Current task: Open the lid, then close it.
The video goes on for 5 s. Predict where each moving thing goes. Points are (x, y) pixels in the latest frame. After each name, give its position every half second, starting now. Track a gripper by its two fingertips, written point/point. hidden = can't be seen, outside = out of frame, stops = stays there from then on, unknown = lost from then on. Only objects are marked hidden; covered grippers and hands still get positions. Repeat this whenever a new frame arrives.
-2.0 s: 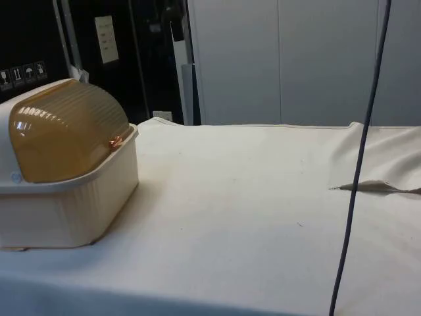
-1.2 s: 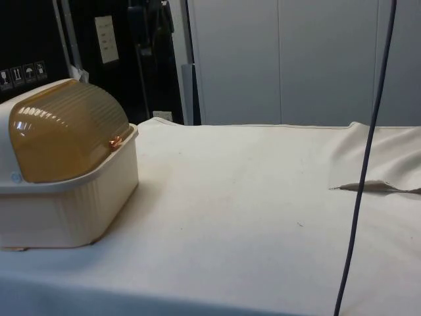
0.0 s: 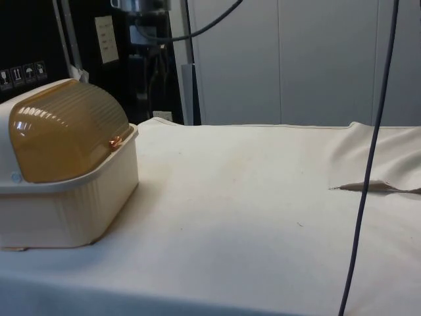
black robot gripper: (143, 116)/(157, 101) (140, 129)/(154, 114) (137, 143)/(151, 126) (128, 148)/(144, 132) (128, 149)/(141, 135) (132, 147)/(136, 144) (127, 147)/(131, 144) (123, 147)/(126, 144) (120, 148)/(124, 145) (119, 149)/(122, 145) (117, 148)/(120, 145)

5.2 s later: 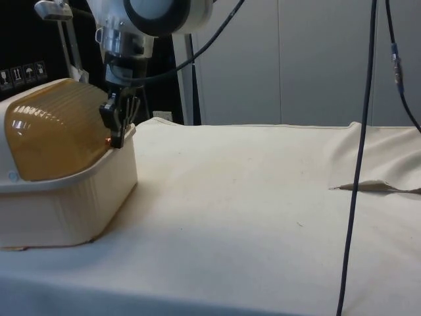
translucent amber lid: (64, 129) (59, 126) (53, 122) (49, 120) (45, 117) (35, 117) stops
black robot gripper: (116, 147)/(119, 144) (110, 138)/(113, 135) (103, 126)/(107, 124) (90, 114)/(94, 112) (77, 101)/(81, 99) (63, 89)/(67, 87) (55, 73)/(59, 72) (48, 52)/(52, 51) (40, 34)/(45, 33) (29, 29)/(33, 29) (15, 31)/(20, 31)

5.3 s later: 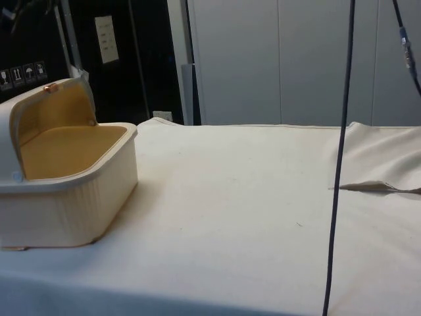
translucent amber lid: (32, 117) (32, 117) (32, 117) (32, 117) (32, 117) (33, 117) (33, 117) (37, 116) (43, 116) (47, 117) (53, 119)
black robot gripper: (7, 32)/(12, 32) (8, 46)/(13, 45) (7, 49)/(12, 49) (14, 55)/(20, 54) (22, 70)/(28, 68) (30, 77)/(35, 76) (38, 85)/(42, 84) (44, 90)/(49, 89) (51, 93)/(55, 91) (59, 97)/(64, 95) (72, 100)/(76, 98)

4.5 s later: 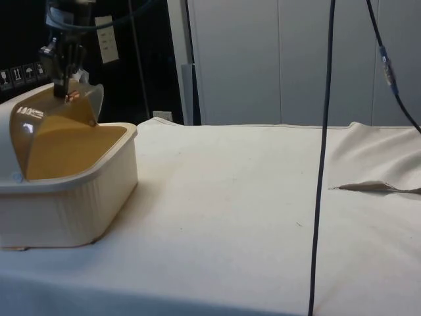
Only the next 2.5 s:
translucent amber lid: (47, 117) (53, 119) (59, 123) (65, 128) (68, 130) (68, 130)
black robot gripper: (59, 97)/(64, 95) (72, 100)/(76, 98) (86, 109)/(91, 106) (100, 120)/(105, 117) (113, 127)/(117, 124) (126, 129)/(130, 126)

